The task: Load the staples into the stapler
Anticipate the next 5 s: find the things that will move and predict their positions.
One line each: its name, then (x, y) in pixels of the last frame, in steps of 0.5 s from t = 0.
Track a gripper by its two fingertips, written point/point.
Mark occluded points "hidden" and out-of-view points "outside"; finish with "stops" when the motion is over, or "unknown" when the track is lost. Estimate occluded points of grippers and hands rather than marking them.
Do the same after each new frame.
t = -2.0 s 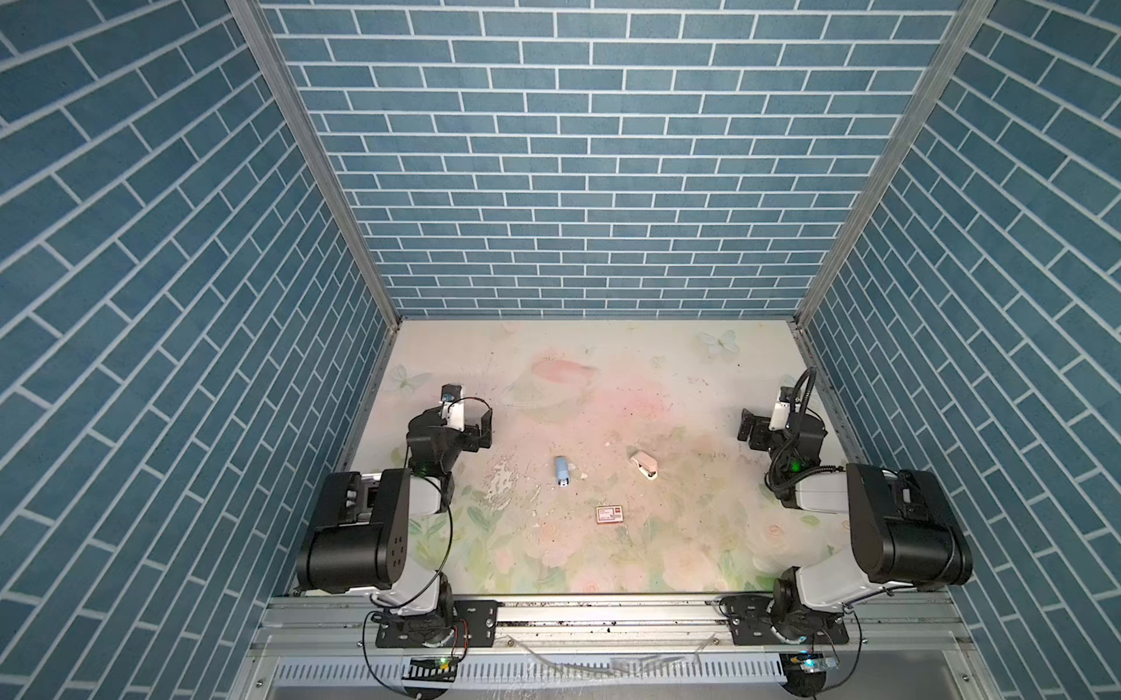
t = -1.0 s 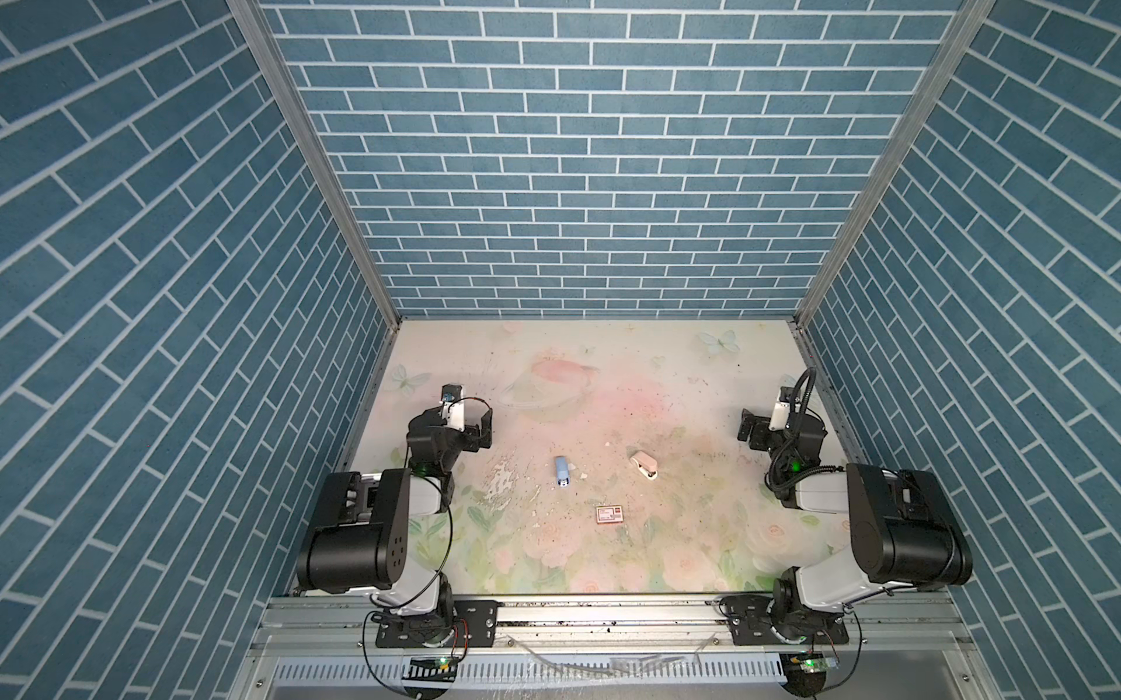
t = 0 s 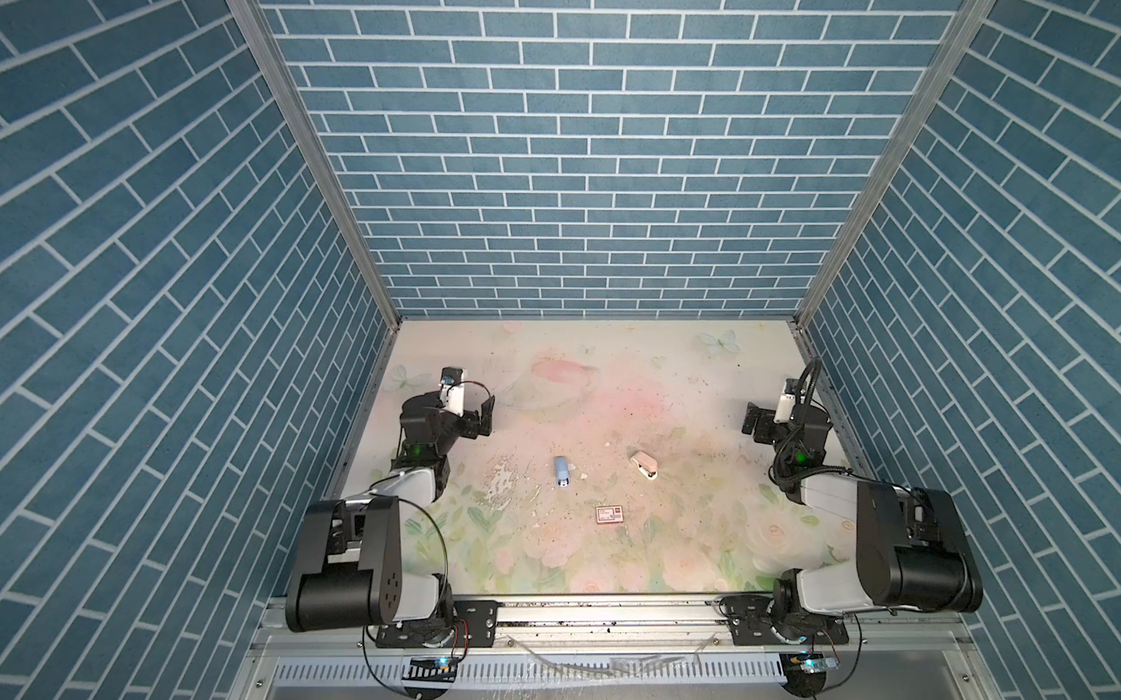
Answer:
robot's left gripper: (452, 391)/(493, 399) (458, 377)/(497, 388) (456, 385)/(496, 397) (541, 419)/(562, 461) (585, 480)/(592, 525) (596, 497)/(602, 533) (602, 503)/(606, 531) (606, 509)/(608, 528) (612, 510)/(613, 525) stops
robot's right gripper: (750, 405)/(793, 411) (760, 383)/(801, 398) (713, 423)/(742, 435) (678, 470)/(699, 479) (693, 462)/(713, 475) (692, 474)/(705, 486) (686, 478)/(697, 490) (688, 478)/(698, 490) (688, 480)/(699, 492) (684, 486)/(696, 500) (674, 493)/(683, 506)

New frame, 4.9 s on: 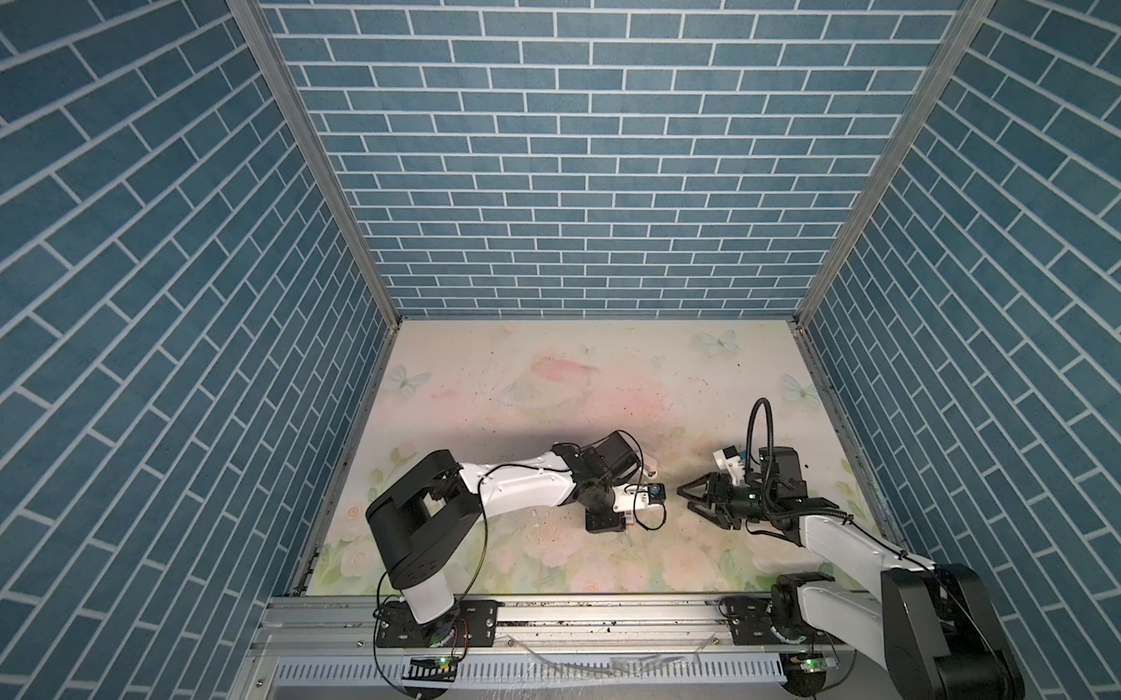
robot's right gripper: (677, 491)/(687, 505) (659, 500)/(667, 510) (653, 502)/(661, 511) (644, 504)/(652, 513) (634, 508)/(640, 516) stops

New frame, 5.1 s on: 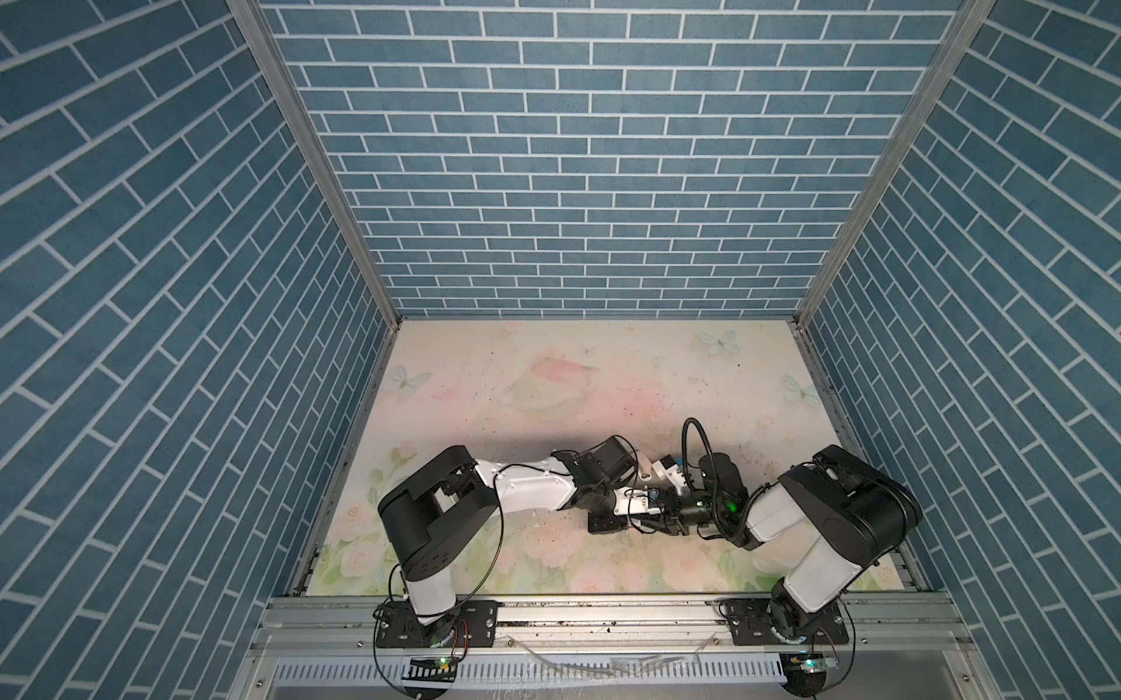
robot's right gripper: (629, 514)/(634, 520) (629, 513)/(635, 519) (629, 513)/(635, 519) (630, 515)/(637, 521) (633, 514)/(640, 520) (638, 512)/(645, 519) (642, 519)/(646, 523) (644, 520)/(645, 522) (646, 520)/(646, 521) (656, 518)/(656, 518) (656, 511)/(660, 514)

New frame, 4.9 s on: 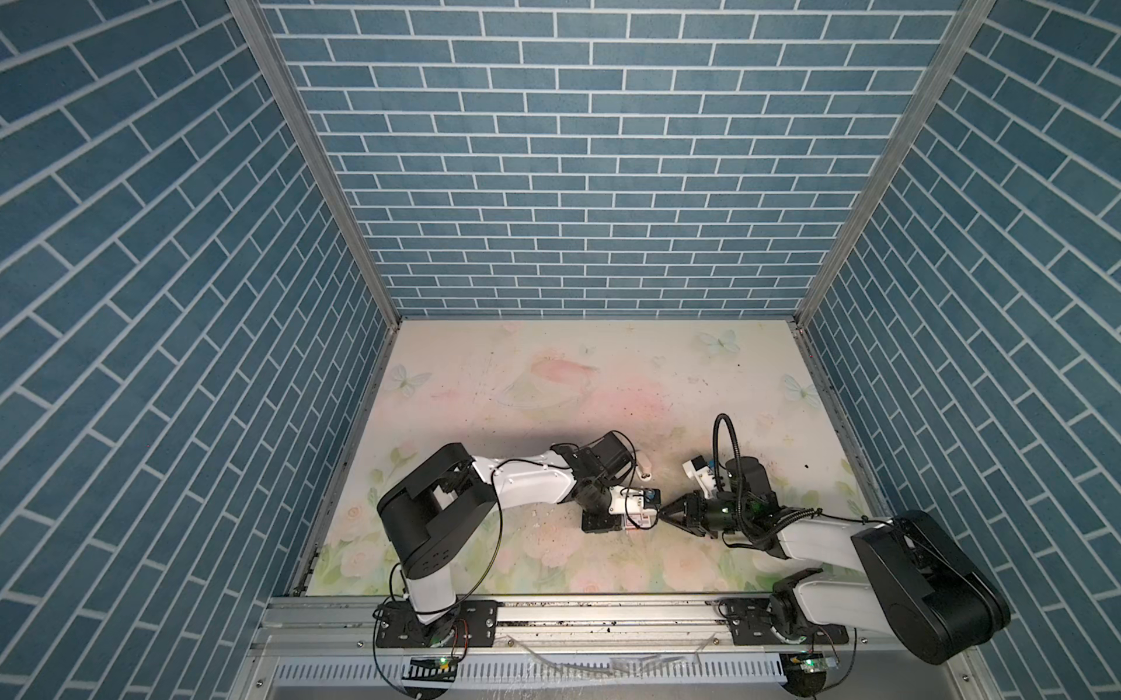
red and white staple box: (639, 520) (639, 520) (639, 520) (639, 520) (644, 520) (651, 521) (658, 521) stops
robot's left gripper: (617, 516)/(617, 530) (618, 516)/(617, 530) (618, 516)/(617, 530) (618, 516)/(617, 530) (618, 516)/(617, 530) (618, 516)/(617, 529) (618, 516)/(617, 529) (618, 515)/(617, 533) (618, 512)/(617, 539) (612, 497)/(609, 543) (571, 445)/(565, 489)
robot's right gripper: (658, 513)/(661, 516) (651, 516)/(654, 518) (646, 518)/(649, 520) (644, 518)/(645, 519) (646, 517)/(646, 518) (654, 517)/(655, 518) (666, 519)/(666, 519) (671, 518)/(680, 523) (676, 507)/(688, 514) (684, 489)/(697, 494) (686, 478)/(700, 482)

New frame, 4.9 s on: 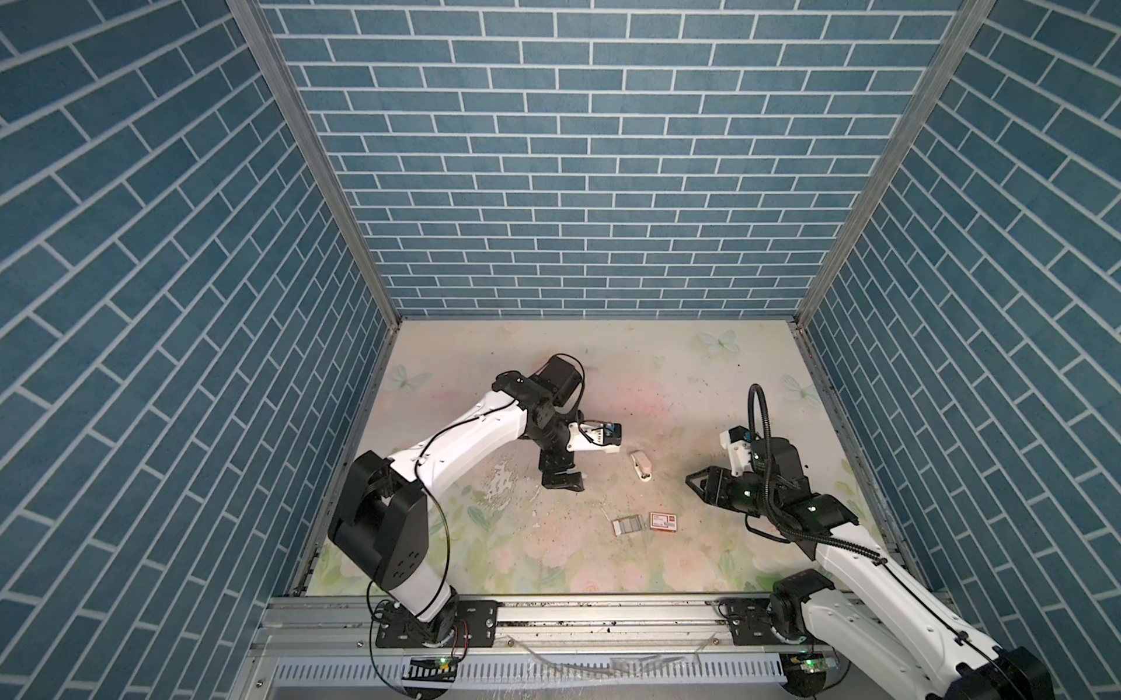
blue stapler: hidden (562, 469) (562, 469) (562, 469) (563, 471) (564, 473) (566, 476) (570, 469) (575, 460) (580, 453) (584, 451)
robot's left gripper: (583, 445)/(580, 490) (564, 446)/(546, 486) (567, 450)/(549, 482) (565, 458)/(552, 481) (563, 464)/(556, 479) (565, 468)/(556, 490) (567, 474)/(562, 489) (566, 477)/(562, 488) (575, 458)/(574, 470) (581, 450)/(582, 462) (589, 447)/(590, 460)
robot's right gripper: (687, 480)/(700, 483) (687, 480)/(700, 484) (695, 482)/(708, 486) (696, 482)/(709, 487) (696, 483)/(709, 488) (695, 482)/(708, 487) (694, 484)/(706, 488) (694, 486)/(705, 490) (657, 467)/(665, 469) (608, 460)/(614, 461) (597, 457)/(602, 458)

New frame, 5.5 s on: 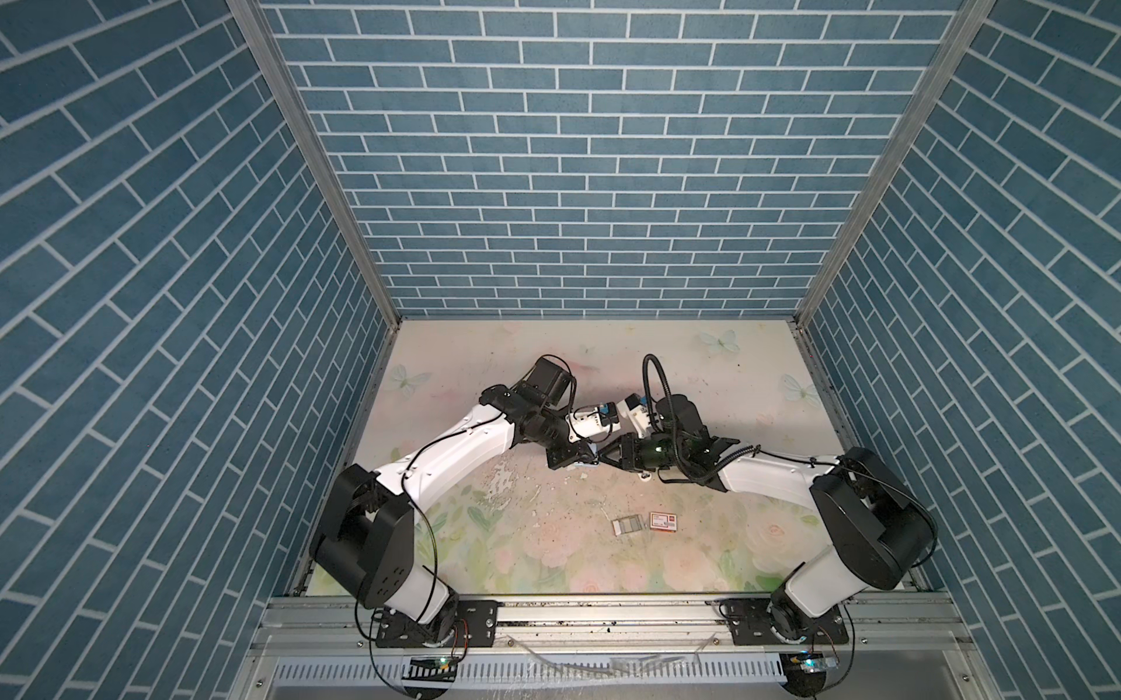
blue stapler: (587, 450) (589, 437) (587, 430) (601, 440) (608, 446) (609, 445) (608, 444) (627, 439) (669, 443) (691, 459) (692, 467)
robot's left gripper: (590, 446)/(593, 458) (596, 429)/(600, 441) (593, 417)/(597, 428) (612, 423)/(613, 432) (619, 426)/(619, 433) (619, 425)/(619, 431) (618, 423)/(618, 431) (597, 400)/(603, 429) (555, 402)/(568, 439) (559, 395)/(574, 435) (573, 397)/(586, 434)
robot's right gripper: (594, 456)/(599, 457) (588, 462)/(593, 463) (601, 466)/(609, 467) (608, 452)/(616, 444) (600, 450)/(608, 443) (594, 445)/(598, 440) (594, 444)/(597, 441) (601, 443)/(605, 441) (667, 441)/(675, 441) (682, 457)/(691, 458) (683, 462)/(692, 462)

